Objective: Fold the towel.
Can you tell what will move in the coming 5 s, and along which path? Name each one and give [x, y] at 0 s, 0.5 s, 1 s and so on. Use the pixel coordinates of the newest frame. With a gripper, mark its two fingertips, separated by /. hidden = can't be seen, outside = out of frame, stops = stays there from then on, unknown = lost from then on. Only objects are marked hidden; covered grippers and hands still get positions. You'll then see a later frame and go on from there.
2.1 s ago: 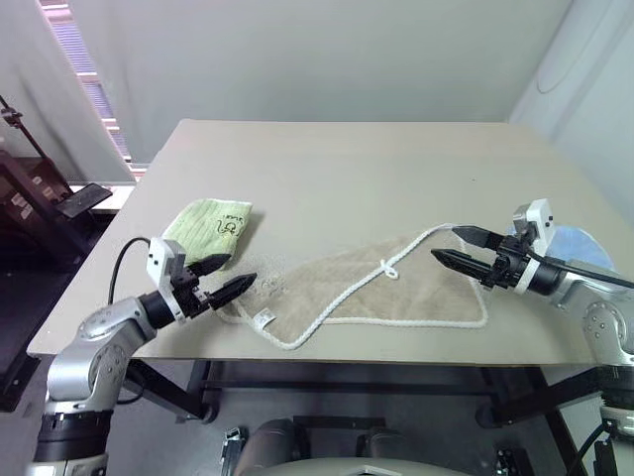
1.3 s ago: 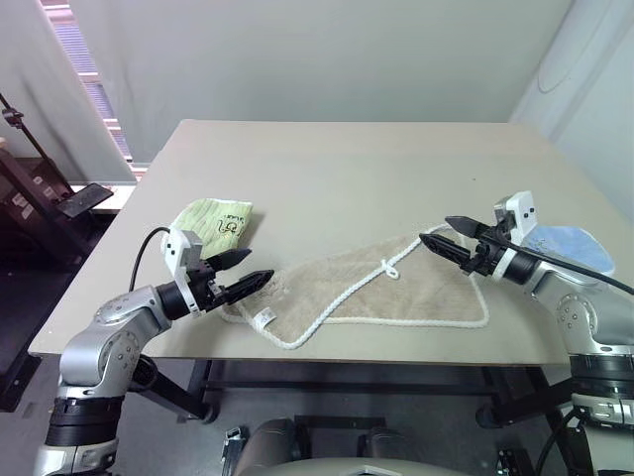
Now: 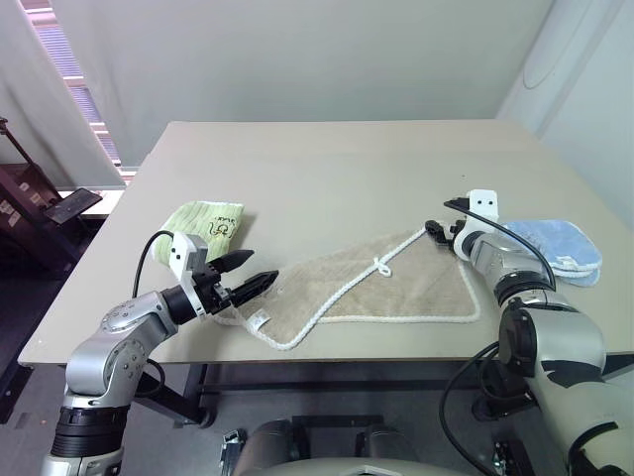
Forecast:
beige towel with white trim: [353, 288] [348, 287] [348, 286] [350, 283] [347, 288] [344, 293] stops
left gripper: [255, 252]/[279, 271] [252, 254]/[277, 273] [244, 254]/[270, 275] [247, 258]/[269, 284] [252, 263]/[273, 289] [257, 267]/[276, 294] [259, 269]/[278, 296] [254, 269]/[274, 295] [252, 269]/[273, 295] [253, 269]/[274, 295] [258, 274]/[278, 303]
right gripper: [451, 224]/[427, 224] [440, 227]/[422, 230] [425, 224]/[421, 226] [432, 222]/[429, 224] [431, 249]/[423, 255] [434, 268]/[421, 278] [435, 275]/[420, 291] [435, 272]/[426, 290] [439, 272]/[435, 292] [442, 274]/[441, 293] [435, 269]/[433, 275]

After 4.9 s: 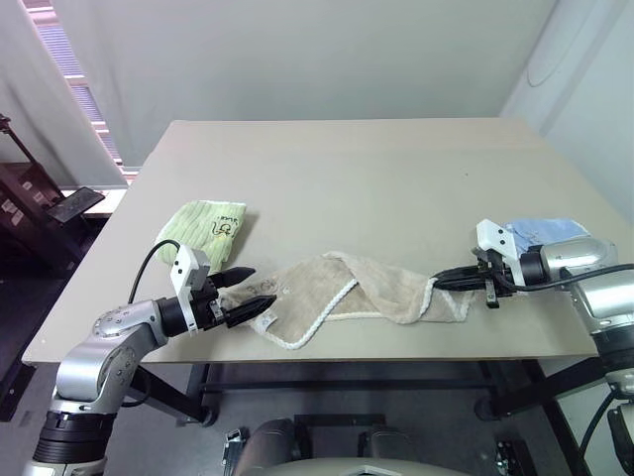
beige towel with white trim: [344, 296] [352, 290] [359, 251] [365, 208] [364, 212] [363, 215] [362, 217] [361, 205] [360, 184] [359, 163] [358, 171]
left gripper: [256, 271]/[276, 297] [268, 288]/[284, 327] [282, 284]/[295, 327] [293, 278]/[304, 321] [303, 288]/[315, 329] [313, 298]/[326, 336] [315, 304]/[322, 326] [300, 269]/[302, 273] [273, 196]/[275, 200] [246, 123]/[248, 127] [233, 135]/[235, 139]
right gripper: [434, 278]/[433, 285] [437, 232]/[435, 237] [443, 139]/[439, 144] [448, 46]/[443, 52] [442, 62]/[437, 68] [436, 79]/[432, 84] [440, 84]/[436, 89] [455, 88]/[451, 93] [476, 93]/[473, 97] [498, 97]/[495, 101] [509, 120]/[506, 124]

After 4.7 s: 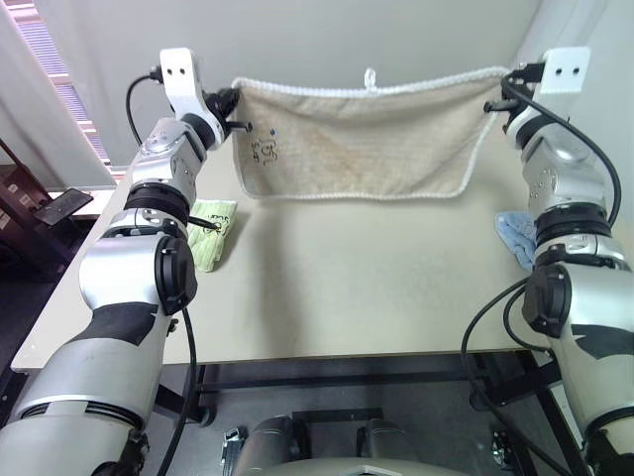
beige towel with white trim: [360, 140] [357, 191] [354, 243] [350, 280] [344, 287] [339, 280] [337, 279] stops
left gripper: [237, 90]/[239, 94] [230, 165]/[232, 169] [224, 241]/[225, 244] [216, 293]/[217, 297] [211, 287]/[212, 290] [218, 259]/[219, 262] [221, 252]/[228, 259] [212, 236]/[234, 254] [247, 256]/[264, 284] [273, 272]/[289, 302] [271, 273]/[287, 304]
right gripper: [507, 76]/[504, 80] [510, 150]/[507, 154] [513, 223]/[510, 227] [514, 274]/[510, 278] [496, 273]/[492, 276] [465, 249]/[462, 252] [458, 236]/[450, 238] [468, 218]/[446, 219] [473, 240]/[468, 231] [474, 297]/[472, 276] [455, 289]/[447, 264]

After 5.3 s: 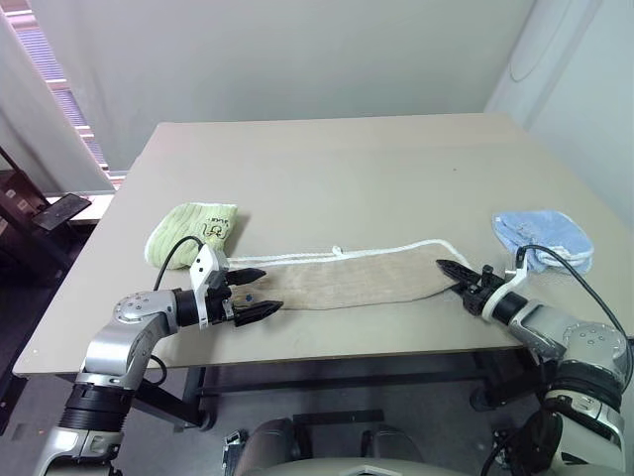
beige towel with white trim: [336, 279] [369, 272] [398, 281] [396, 275] [373, 276] [350, 278] stops
left gripper: [266, 273]/[284, 302] [266, 272]/[283, 300] [269, 265]/[286, 294] [266, 269]/[283, 297] [265, 270]/[283, 298] [265, 272]/[283, 299] [294, 217]/[308, 242] [382, 256]/[383, 259] [389, 296]/[390, 298] [350, 260]/[356, 266] [277, 247]/[294, 249]
right gripper: [449, 288]/[436, 261] [477, 267]/[472, 256] [505, 277]/[501, 270] [477, 248]/[474, 243] [423, 264]/[420, 261] [369, 281]/[366, 280] [421, 211]/[406, 214] [407, 243]/[403, 243] [391, 274]/[388, 275] [393, 253]/[386, 258] [396, 238]/[378, 250]

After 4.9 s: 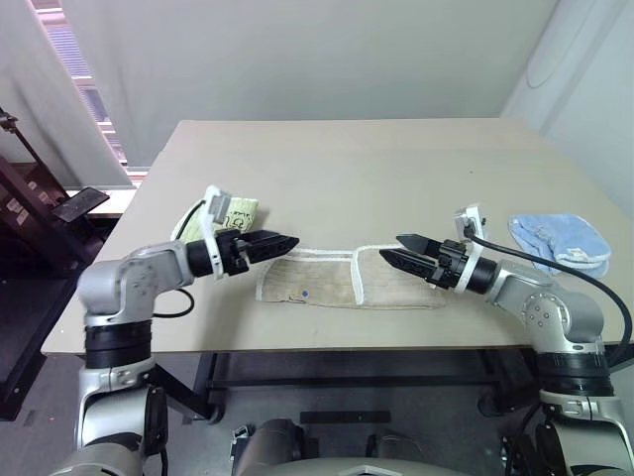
beige towel with white trim: [350, 278] [350, 278] [350, 278] [350, 277] [353, 276] [371, 270] [386, 269] [392, 272] stops
left gripper: [281, 234]/[300, 240] [258, 297]/[271, 283] [269, 301]/[282, 276] [271, 295]/[282, 266] [279, 277]/[283, 270] [314, 249]/[317, 246] [386, 267]/[389, 265] [423, 282]/[427, 281] [419, 239]/[437, 251] [377, 229]/[383, 234] [377, 273]/[378, 276]
right gripper: [396, 237]/[378, 251] [394, 242]/[377, 248] [397, 241]/[380, 245] [407, 235]/[387, 237] [416, 239]/[396, 241] [457, 253]/[433, 255] [485, 264]/[457, 263] [498, 265]/[466, 263] [495, 247]/[464, 246] [431, 221]/[421, 223] [400, 261]/[397, 263]

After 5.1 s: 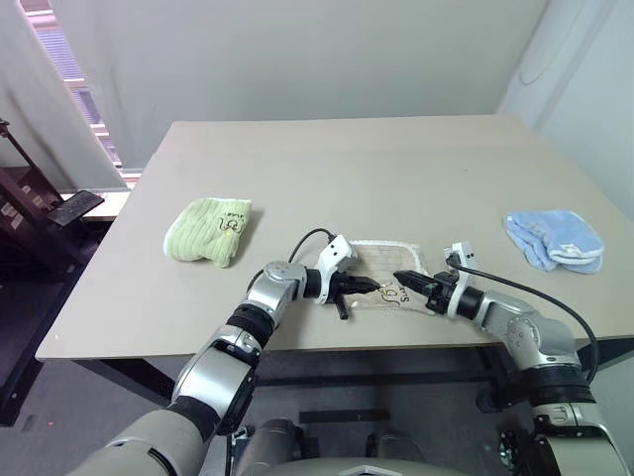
beige towel with white trim: [389, 275] [384, 273] [388, 273] [381, 271] [369, 270] [355, 267] [374, 229] [430, 180] [483, 197] [535, 213] [546, 216]
left gripper: [379, 284]/[380, 287] [368, 266]/[377, 283] [321, 258]/[338, 279] [311, 261]/[326, 289] [306, 263]/[321, 294] [302, 264]/[319, 295] [302, 263]/[318, 295] [304, 264]/[320, 294] [307, 267]/[323, 297] [310, 269]/[326, 299] [310, 271]/[328, 300]
right gripper: [396, 273]/[393, 274] [394, 267]/[388, 271] [436, 250]/[427, 242] [431, 273]/[420, 262] [409, 280]/[398, 269] [379, 278]/[370, 272] [390, 240]/[385, 236] [441, 195]/[437, 190] [489, 211]/[486, 206] [537, 228]/[534, 222] [551, 232]/[545, 222]

